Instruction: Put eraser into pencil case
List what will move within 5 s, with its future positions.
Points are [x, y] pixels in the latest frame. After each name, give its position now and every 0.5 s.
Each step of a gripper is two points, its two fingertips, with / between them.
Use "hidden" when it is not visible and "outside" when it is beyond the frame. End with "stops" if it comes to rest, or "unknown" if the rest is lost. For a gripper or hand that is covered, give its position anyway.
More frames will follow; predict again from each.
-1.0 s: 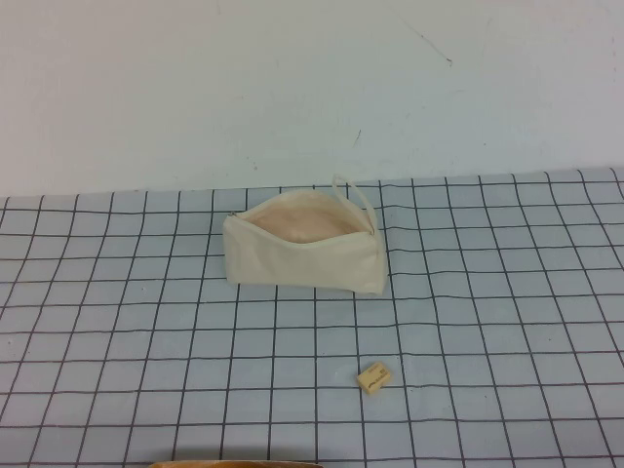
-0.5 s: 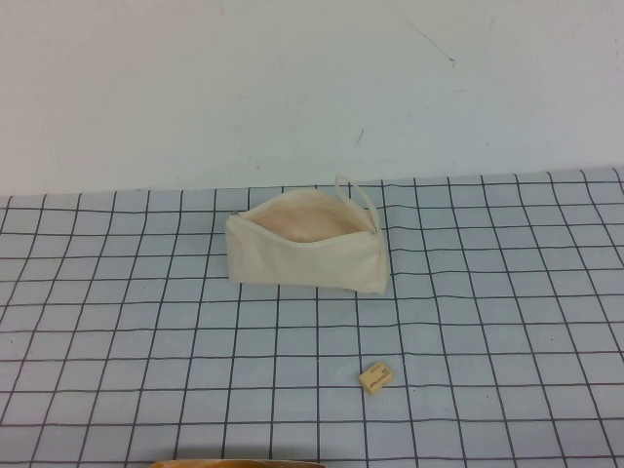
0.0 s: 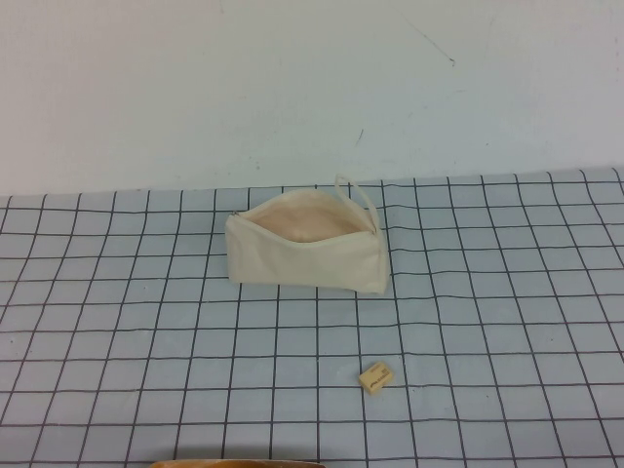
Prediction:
robot's right gripper: outside outside outside outside outside [619, 354]/[619, 354] [502, 358]/[503, 357] [394, 377]/[427, 345] [365, 382]/[392, 350] [364, 377]/[381, 359] [291, 184]/[311, 165]

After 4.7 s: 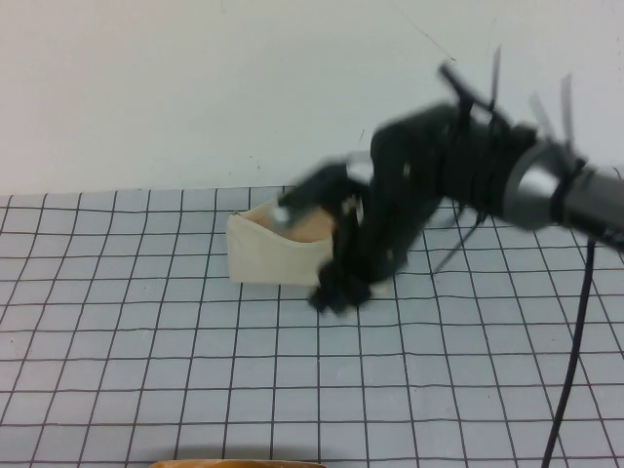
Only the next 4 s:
robot's right gripper: [337, 306]/[356, 288] [291, 202]/[312, 182] [312, 126]/[321, 119] [422, 115]/[423, 115] outside outside outside outside outside

